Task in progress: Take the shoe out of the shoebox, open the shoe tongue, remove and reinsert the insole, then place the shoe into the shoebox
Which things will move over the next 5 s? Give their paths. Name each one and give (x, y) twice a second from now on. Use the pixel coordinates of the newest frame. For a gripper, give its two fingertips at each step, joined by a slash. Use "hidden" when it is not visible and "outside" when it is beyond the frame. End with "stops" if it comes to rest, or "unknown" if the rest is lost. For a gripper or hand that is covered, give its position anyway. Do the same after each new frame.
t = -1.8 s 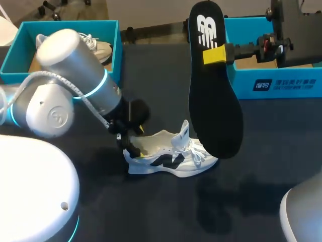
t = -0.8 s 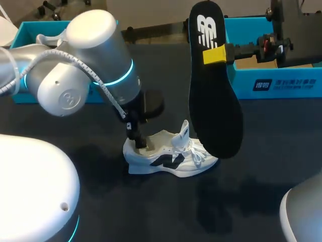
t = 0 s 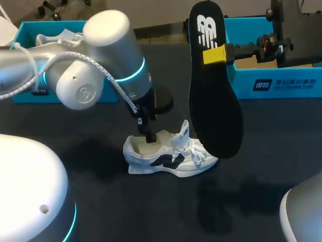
white sneaker with black logo: (170, 154) (170, 154) (170, 154) (169, 153) (168, 148) (166, 146) (165, 145) (163, 144) (162, 142) (166, 143) (173, 147)
robot's left gripper: (153, 120)/(154, 142) (162, 129)/(162, 144) (162, 137)/(163, 146) (163, 143)/(163, 145) (163, 135)/(163, 136) (161, 134)/(161, 135) (158, 136)/(158, 137) (160, 128)/(159, 129) (162, 128)/(161, 128) (172, 128)/(171, 128) (179, 134)/(178, 134)

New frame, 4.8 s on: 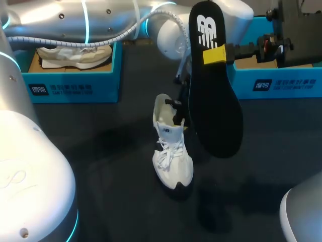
white sneaker with black logo: (173, 145) (173, 150) (173, 155) (174, 158) stops
black and blue insole: (213, 85) (213, 85) (213, 85) (217, 82) (226, 75) (234, 67) (241, 63) (244, 62) (239, 62) (225, 56) (217, 51)
robot's left gripper: (177, 131)/(176, 131) (182, 139)/(181, 139) (184, 146)/(181, 145) (201, 140)/(180, 136) (206, 122)/(181, 121) (205, 101)/(179, 103) (202, 84)/(175, 89) (191, 70)/(162, 77) (178, 59)/(149, 70) (160, 41)/(131, 55) (154, 33)/(130, 52)
robot's right gripper: (204, 59)/(204, 60) (204, 59)/(204, 60) (204, 59)/(204, 60) (204, 59)/(204, 60) (208, 57)/(208, 57) (225, 39)/(225, 39) (235, 30)/(235, 31) (241, 32)/(241, 33) (236, 33)/(236, 33) (219, 29)/(219, 30) (211, 23)/(211, 24)

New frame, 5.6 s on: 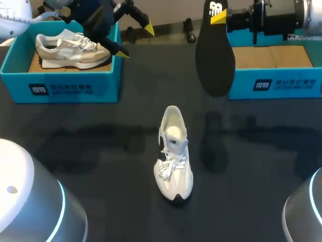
black and blue insole: (215, 49) (215, 49) (200, 52) (196, 53) (180, 57) (166, 56) (161, 56) (162, 55) (162, 55) (161, 56) (158, 54)
robot's left gripper: (152, 33)/(130, 53) (146, 22)/(131, 45) (147, 26)/(136, 50) (150, 26)/(143, 52) (154, 35)/(150, 61) (159, 38)/(157, 64) (160, 47)/(160, 58) (161, 50)/(161, 58) (163, 52)/(163, 54) (160, 57)/(160, 58) (157, 53)/(157, 55)
robot's right gripper: (211, 23)/(211, 23) (210, 23)/(210, 24) (197, 27)/(197, 28) (194, 29)/(194, 30) (176, 33)/(176, 34) (161, 33)/(161, 34) (157, 33)/(157, 34) (158, 32)/(158, 33) (158, 29)/(158, 34) (161, 21)/(164, 48) (170, 22)/(174, 51)

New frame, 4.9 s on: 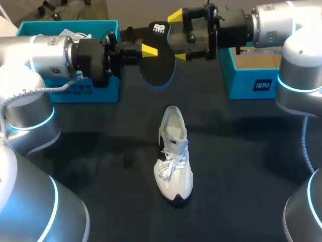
black and blue insole: (157, 55) (159, 52) (159, 52) (158, 54) (156, 56) (154, 58) (154, 55) (154, 52) (154, 51) (154, 49) (153, 45)
robot's left gripper: (157, 54)/(157, 56) (159, 51)/(160, 53) (160, 50)/(160, 52) (159, 51)/(159, 53) (155, 57)/(155, 59) (154, 56)/(154, 58) (154, 51)/(154, 53) (154, 50)/(154, 52) (154, 49)/(154, 51) (154, 44)/(154, 47) (153, 41)/(153, 44)
robot's right gripper: (168, 22)/(171, 51) (180, 23)/(182, 52) (181, 24)/(183, 52) (180, 29)/(182, 54) (180, 28)/(186, 47) (180, 28)/(186, 47) (180, 28)/(186, 47) (183, 35)/(186, 58) (185, 38)/(188, 60) stops

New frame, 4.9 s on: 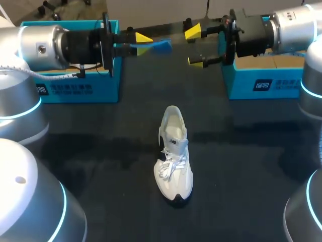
black and blue insole: (153, 46) (153, 42) (150, 40) (148, 43) (149, 51) (150, 62) (153, 66) (159, 67) (165, 66) stops
robot's left gripper: (152, 42)/(153, 44) (153, 40)/(153, 42) (149, 36)/(149, 38) (147, 35)/(147, 36) (147, 37)/(147, 36) (148, 47)/(148, 45) (152, 50)/(152, 48) (158, 50)/(158, 48) (165, 49)/(165, 47) stops
robot's right gripper: (185, 38)/(188, 60) (185, 38)/(188, 60) (185, 38)/(188, 60) (185, 38)/(188, 60) (186, 38)/(189, 60) (185, 36)/(191, 57) (178, 29)/(192, 50) (171, 21)/(192, 40) (164, 18)/(192, 34) (155, 18)/(189, 29) (160, 20)/(196, 23)

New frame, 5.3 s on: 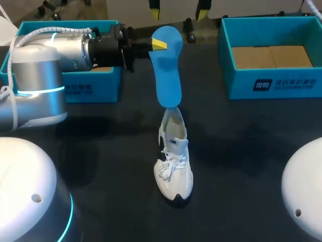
robot's right gripper: (158, 19)/(194, 20) (155, 23)/(191, 20) (151, 24)/(186, 22) (155, 23)/(191, 25) (168, 20)/(201, 26) (182, 24)/(211, 34) (192, 29)/(217, 42) (199, 34)/(218, 51) (203, 41)/(215, 61) (207, 45)/(213, 66) (207, 45)/(211, 65)

